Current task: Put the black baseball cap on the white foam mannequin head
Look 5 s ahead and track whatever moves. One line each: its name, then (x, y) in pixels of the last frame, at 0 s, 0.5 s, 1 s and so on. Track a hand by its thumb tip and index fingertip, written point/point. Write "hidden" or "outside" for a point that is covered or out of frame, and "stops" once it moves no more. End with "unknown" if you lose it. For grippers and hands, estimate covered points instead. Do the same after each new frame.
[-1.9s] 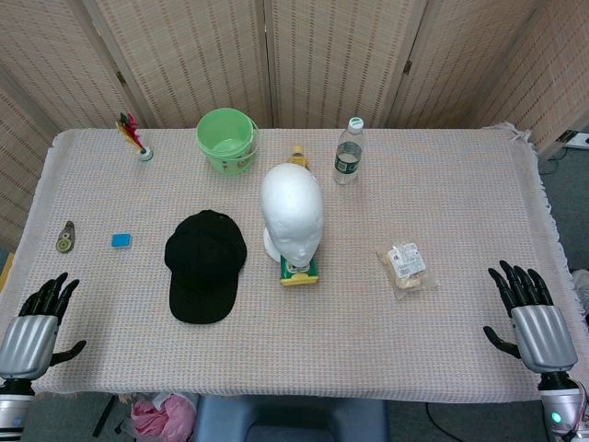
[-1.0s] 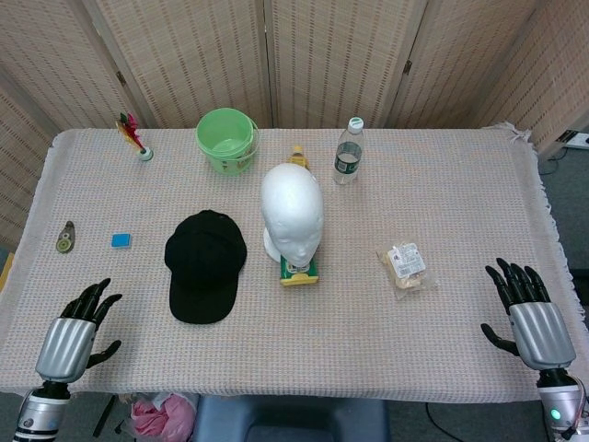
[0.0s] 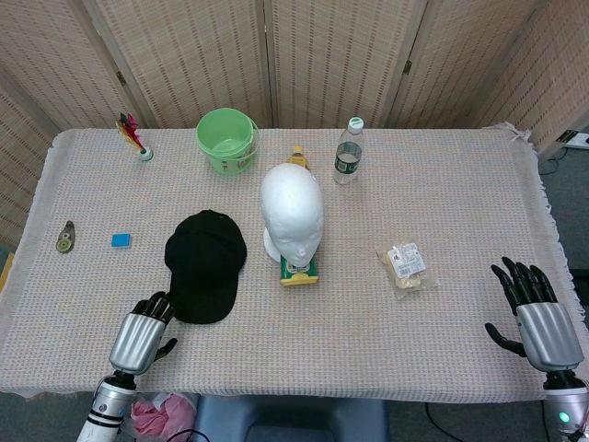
black baseball cap: (205, 265) (205, 265) (205, 265) (205, 265) (205, 265) (205, 265) (205, 265) (206, 265) (204, 262) (198, 255) (181, 243)
left robot hand: (176, 340)/(175, 298) (187, 339)/(186, 301) (195, 339)/(195, 305) (193, 332)/(190, 300) (196, 327)/(191, 297) (199, 325)/(195, 296) (199, 323)/(197, 294) (199, 320)/(198, 293) (197, 315)/(196, 291) (190, 307)/(188, 287) (173, 298)/(172, 280)

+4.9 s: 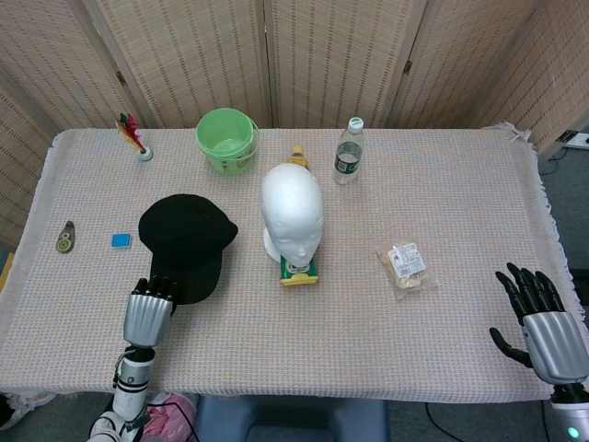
black baseball cap: (186, 246) (161, 230) (151, 221) (151, 204) (171, 188) (195, 176) (221, 176) (239, 180) (261, 185) (284, 201) (290, 211)
left robot hand: (178, 300)/(177, 283) (154, 289)/(151, 270) (144, 280)/(140, 261) (145, 266)/(141, 245) (157, 251)/(155, 230) (176, 239)/(176, 218) (202, 237)/(205, 216) (224, 240)/(228, 219) (246, 245)/(252, 224) (270, 257)/(275, 238) (277, 265)/(280, 243)
right robot hand: (491, 329)/(497, 273) (490, 328)/(495, 272) (490, 327)/(495, 271) (490, 327)/(497, 271) (493, 325)/(500, 269) (496, 321)/(505, 266) (503, 319)/(514, 262) (510, 319)/(524, 261) stops

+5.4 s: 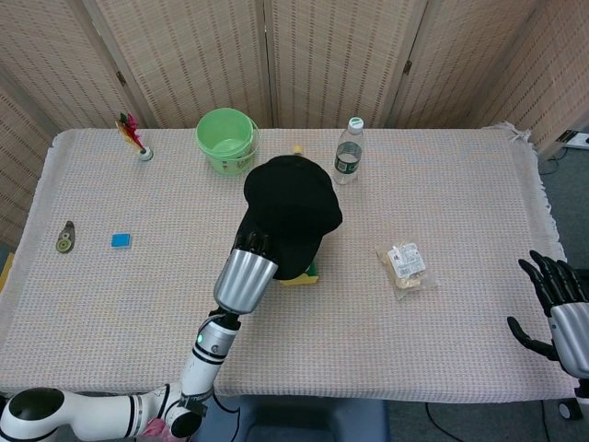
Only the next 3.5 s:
left robot hand: (272, 266)/(272, 239) (267, 274)/(265, 240) (267, 275)/(275, 236) (259, 280)/(272, 239) (239, 284)/(254, 241) (205, 282)/(213, 232) (167, 276)/(167, 224) (113, 285)/(103, 232)

